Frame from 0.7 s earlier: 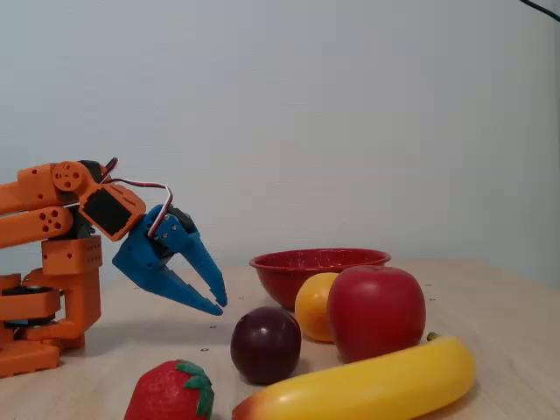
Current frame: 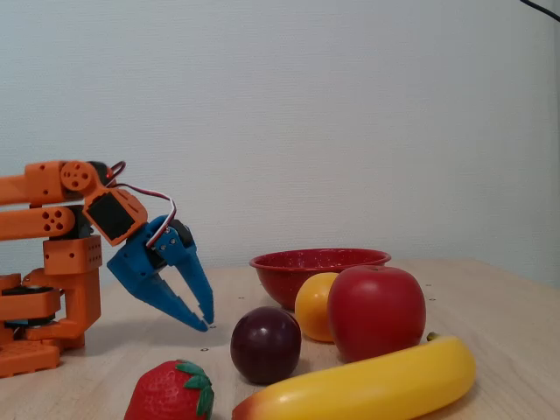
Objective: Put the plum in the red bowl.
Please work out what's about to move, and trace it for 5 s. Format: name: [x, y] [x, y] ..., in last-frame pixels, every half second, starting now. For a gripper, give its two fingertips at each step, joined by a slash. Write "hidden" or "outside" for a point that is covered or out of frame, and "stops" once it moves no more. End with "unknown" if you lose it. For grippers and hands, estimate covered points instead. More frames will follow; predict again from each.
dark purple plum: [266, 346] [266, 346] [266, 346] [266, 346] [266, 346] [269, 345] [276, 344] [270, 334] [273, 253] [286, 159] [311, 201]
blue gripper: [206, 330]/[211, 322] [197, 297]/[210, 290] [196, 282]/[241, 276] [204, 300]/[297, 297] [210, 329]/[314, 331] [223, 355]/[328, 355] [235, 369]/[332, 368] [230, 356]/[313, 361] [237, 279]/[320, 273] [269, 187]/[323, 162] [298, 226]/[340, 203]

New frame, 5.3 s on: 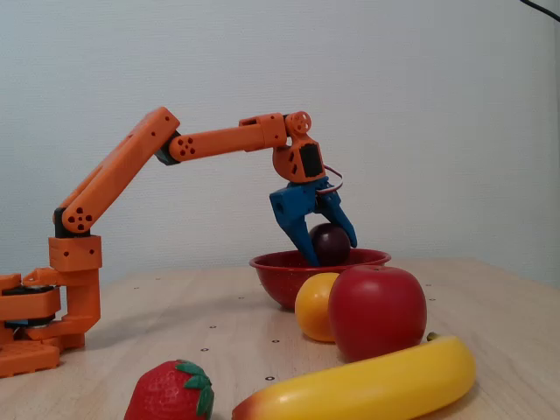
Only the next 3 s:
dark purple plum: [329, 245] [330, 256] [322, 274] [341, 276] [329, 276] stops
blue gripper: [317, 267]/[355, 247] [314, 276]/[355, 257] [332, 258]/[378, 224] [277, 172]/[291, 163] [222, 224]/[229, 216] [209, 275]/[215, 267] [207, 326]/[212, 318]

